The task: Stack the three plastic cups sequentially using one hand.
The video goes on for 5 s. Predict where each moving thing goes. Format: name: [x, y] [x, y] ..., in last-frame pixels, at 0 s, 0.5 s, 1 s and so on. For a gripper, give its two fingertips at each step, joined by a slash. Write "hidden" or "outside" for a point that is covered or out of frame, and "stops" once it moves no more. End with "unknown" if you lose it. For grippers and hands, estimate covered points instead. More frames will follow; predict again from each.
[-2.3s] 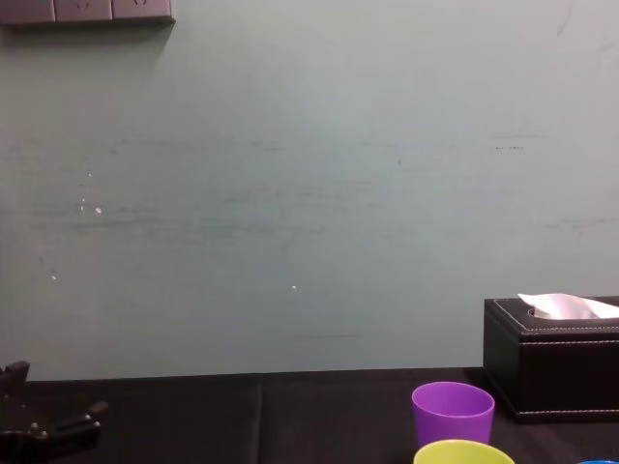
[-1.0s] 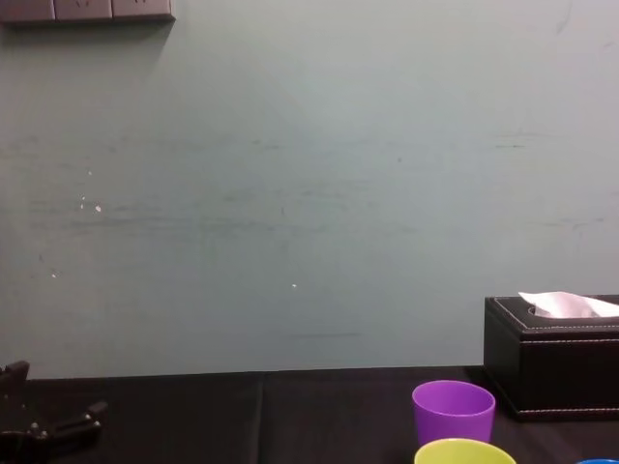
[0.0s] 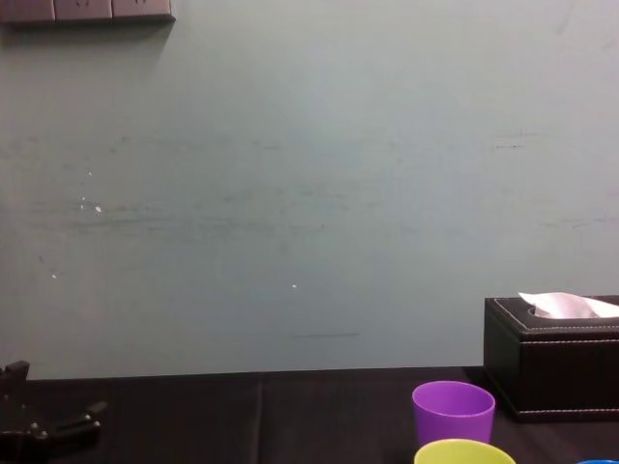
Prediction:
blue plastic cup: [600, 462] [600, 462] [599, 462] [595, 456] [594, 420] [577, 348] [536, 341] [495, 334] [465, 333] [453, 341] [446, 351]
right gripper: outside outside outside outside [568, 429]/[615, 407] [532, 319]/[593, 302] [492, 312]/[550, 296] [452, 306]/[507, 291] [423, 305]/[475, 291] [411, 315]/[461, 300] [404, 325]/[455, 309]

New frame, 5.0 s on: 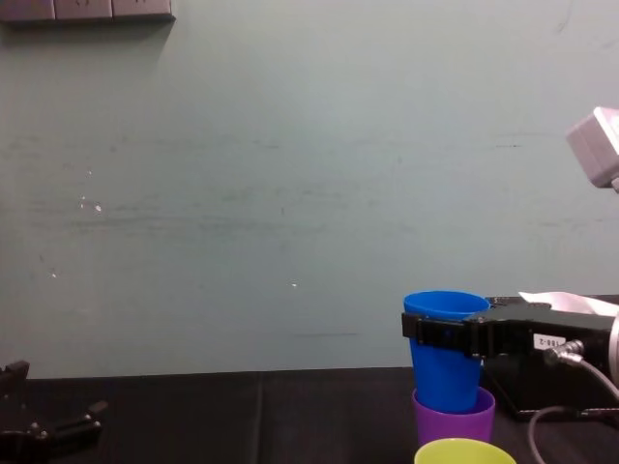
blue plastic cup: [446, 351] [448, 362] [449, 376] [451, 391] [453, 393] [453, 412] [454, 420] stops
right gripper: [404, 325]/[455, 309] [406, 335]/[457, 320] [407, 352]/[458, 335] [409, 368]/[460, 351] [411, 371]/[462, 354] [407, 370]/[468, 352] [435, 360]/[500, 337] outside outside outside outside

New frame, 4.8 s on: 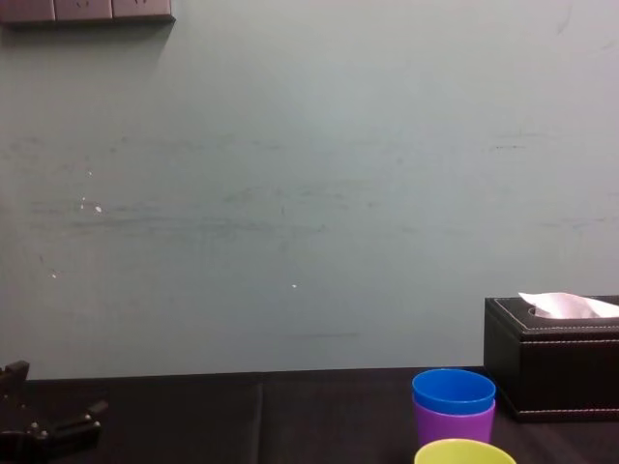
yellow-green plastic cup: [464, 454] [464, 454] [464, 454] [463, 454] [464, 453] [467, 449] [477, 406] [488, 353] [485, 313] [469, 311] [463, 322]
right gripper: outside outside [435, 462]/[522, 461] [429, 462]/[504, 461] [425, 462]/[493, 458] [423, 462]/[493, 451] [432, 407]/[501, 389] [443, 335]/[510, 314] [441, 295]/[503, 278] [428, 292]/[486, 277] [423, 303]/[480, 287]

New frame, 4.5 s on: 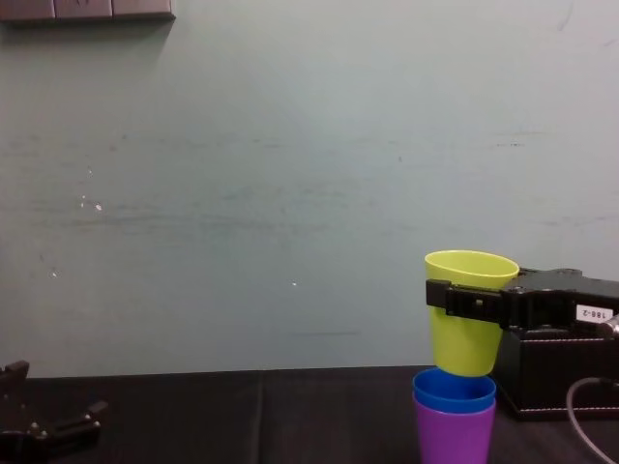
yellow-green plastic cup: [469, 311] [463, 322] [456, 332] [452, 345] [451, 357] [450, 363] [450, 369] [450, 376] [453, 381] [456, 386] [454, 396]
right gripper: [428, 292]/[486, 277] [423, 303]/[480, 287] [417, 314]/[473, 298] [413, 327]/[468, 310] [411, 340]/[466, 322] [410, 348]/[464, 329] [410, 355]/[463, 336] [410, 362]/[463, 342] [413, 369]/[467, 348] [416, 375]/[470, 353] [414, 379]/[469, 355]

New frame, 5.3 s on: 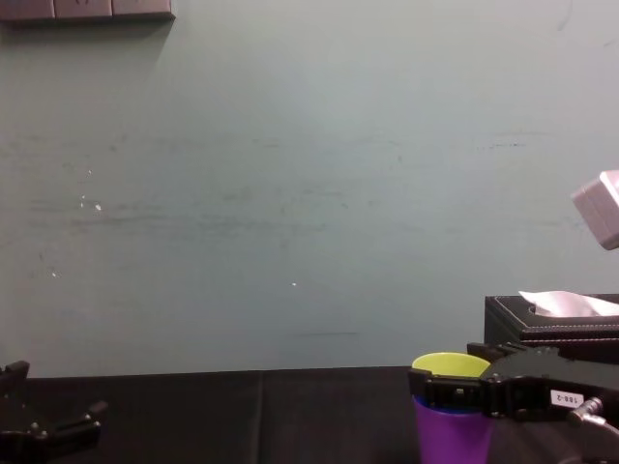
right gripper: [410, 381]/[470, 353] [438, 355]/[503, 331] [494, 359]/[550, 336] [568, 383]/[607, 361] [581, 386]/[617, 364] stops

